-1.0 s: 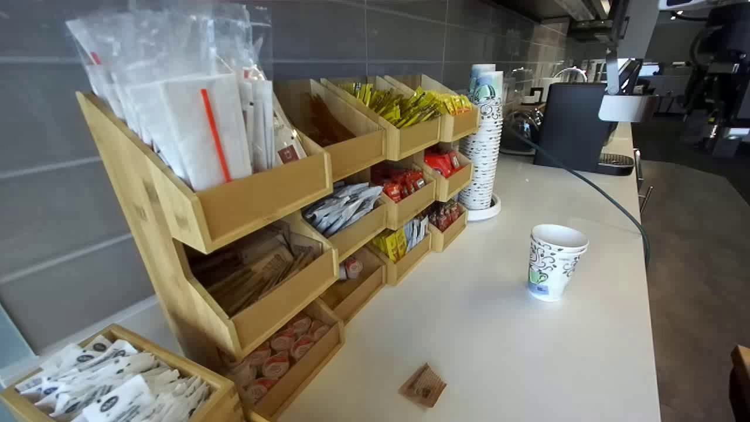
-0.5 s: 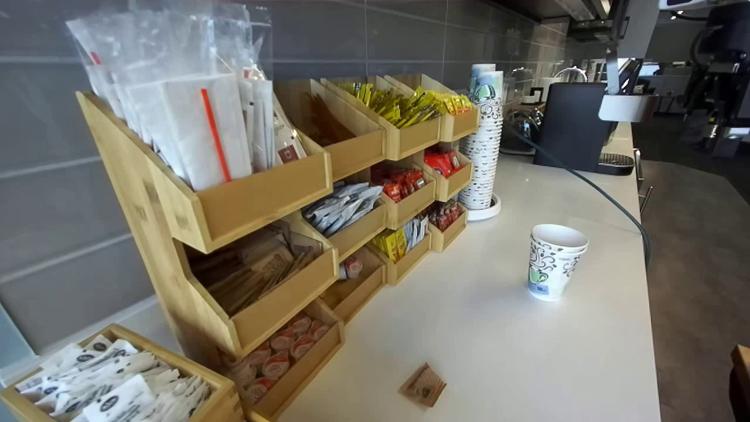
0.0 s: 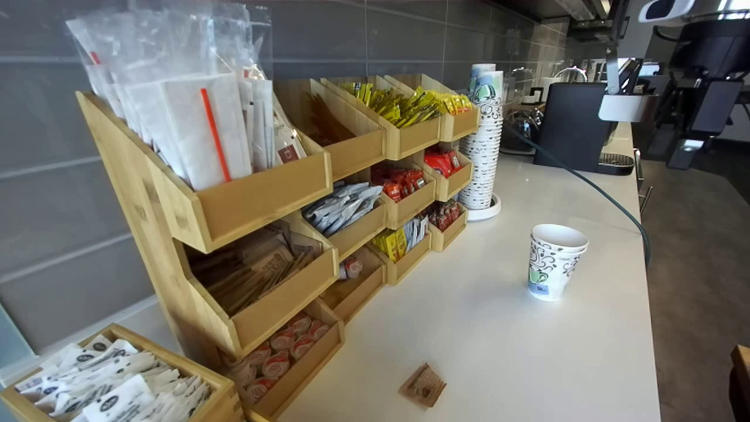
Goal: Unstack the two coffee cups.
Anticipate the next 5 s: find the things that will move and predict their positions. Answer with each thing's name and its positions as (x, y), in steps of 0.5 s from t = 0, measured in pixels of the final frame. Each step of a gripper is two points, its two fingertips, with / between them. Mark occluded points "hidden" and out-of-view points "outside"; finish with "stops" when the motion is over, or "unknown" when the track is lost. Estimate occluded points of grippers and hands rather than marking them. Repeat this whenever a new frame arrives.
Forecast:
patterned paper coffee cup: (554, 260) (554, 260) (554, 260) (554, 260) (554, 260) (554, 260) (554, 260) (554, 260) (554, 260) (552, 257) (549, 245)
gripper: (656, 155)/(674, 168) (608, 174)/(612, 187) (592, 193)/(592, 207) (582, 211)/(580, 226) (570, 220)/(565, 235) (566, 224)/(560, 237) (562, 226)/(558, 235) (562, 226)/(558, 234) stops

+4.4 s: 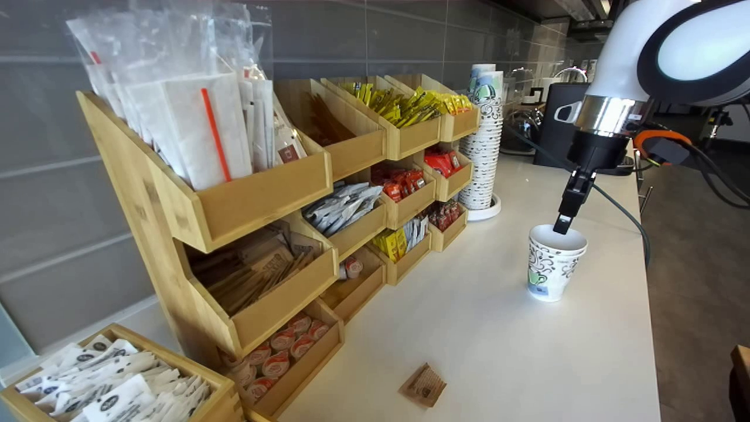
patterned paper coffee cup: (553, 259) (550, 248) (546, 236) (546, 220) (553, 193) (561, 179) (563, 213) (559, 248) (551, 268) (543, 287) (534, 297)
patterned paper coffee cup: (552, 266) (546, 263) (540, 261) stops
gripper: (562, 229)/(560, 233) (560, 229)/(560, 229) (553, 211)/(553, 211) (555, 196)/(555, 196) (563, 164)/(563, 164) (573, 143)/(573, 143) (570, 173)/(570, 173) (562, 217)/(563, 217) (554, 241)/(554, 241) (544, 248)/(544, 248) (536, 257)/(536, 257)

